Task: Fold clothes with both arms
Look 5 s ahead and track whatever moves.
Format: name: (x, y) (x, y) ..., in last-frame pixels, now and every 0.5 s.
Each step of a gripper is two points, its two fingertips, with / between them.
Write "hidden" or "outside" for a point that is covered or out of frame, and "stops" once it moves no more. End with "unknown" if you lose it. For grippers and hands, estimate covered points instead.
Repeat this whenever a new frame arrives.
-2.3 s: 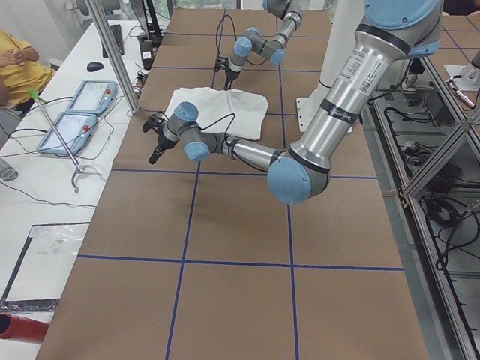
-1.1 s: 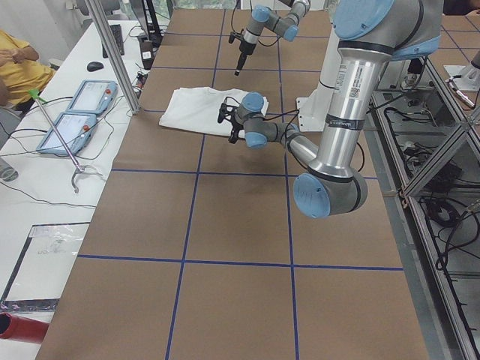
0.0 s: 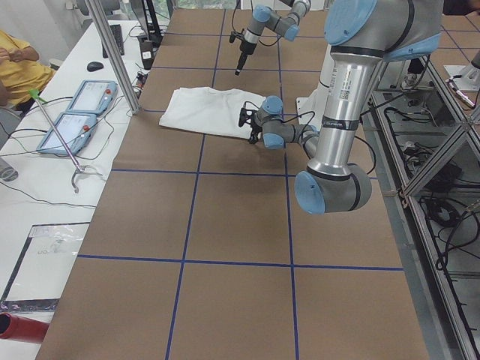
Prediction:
robot's left gripper: (250, 141)/(252, 128) (251, 140)/(253, 129) (253, 139)/(254, 131) (253, 133)/(253, 133) (253, 132)/(253, 132) (253, 130)/(253, 130) (253, 128)/(253, 128) (253, 128)/(253, 128) (253, 128)/(253, 128) (255, 124)/(255, 123) (266, 104)/(266, 104)
robot's right gripper: (236, 76)/(239, 69) (236, 76)/(239, 69) (237, 76)/(239, 69) (240, 79)/(245, 73) (251, 87)/(260, 83) (258, 96)/(268, 92) (258, 104)/(269, 100) (258, 106)/(268, 102) (261, 107)/(266, 105) (261, 102)/(262, 102) (272, 82)/(272, 82)

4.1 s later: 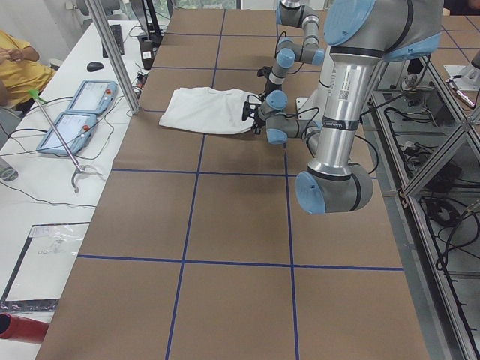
white cloth: (214, 110) (221, 111) (228, 111) (235, 111) (231, 112) (228, 113) (218, 115) stops
robot's left gripper: (253, 128)/(253, 128) (257, 119)/(257, 119) (269, 100)/(269, 99) (268, 100)/(268, 99) (246, 106)/(246, 106) (225, 110)/(225, 109) (203, 116)/(203, 116) (192, 121)/(195, 114) (186, 130)/(194, 118) (182, 132)/(192, 121) (182, 132)/(192, 120)
robot's right gripper: (262, 107)/(265, 106) (261, 97)/(262, 96) (276, 77)/(277, 76) (273, 71)/(273, 70) (244, 75)/(245, 75) (224, 81)/(225, 81) (213, 88)/(215, 88) (205, 90)/(212, 86) (206, 97)/(216, 90) (206, 110)/(216, 100) (197, 102)/(205, 91)

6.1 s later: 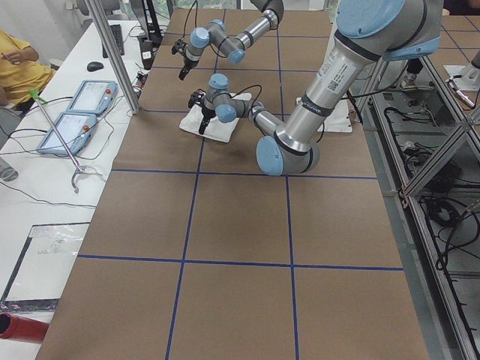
robot's left gripper: (201, 134)/(207, 122) (181, 134)/(187, 123) (162, 136)/(167, 124) (169, 129)/(177, 118) (167, 148)/(181, 136) (168, 208)/(184, 189) (198, 258)/(207, 233) (206, 263)/(214, 237) (206, 264)/(214, 238) (204, 259)/(212, 234) (204, 259)/(212, 233)
robot's right gripper: (182, 80)/(190, 69) (183, 79)/(191, 69) (185, 79)/(192, 69) (192, 68)/(196, 58) (205, 35)/(206, 25) (224, 12)/(223, 4) (241, 9)/(240, 1) stops

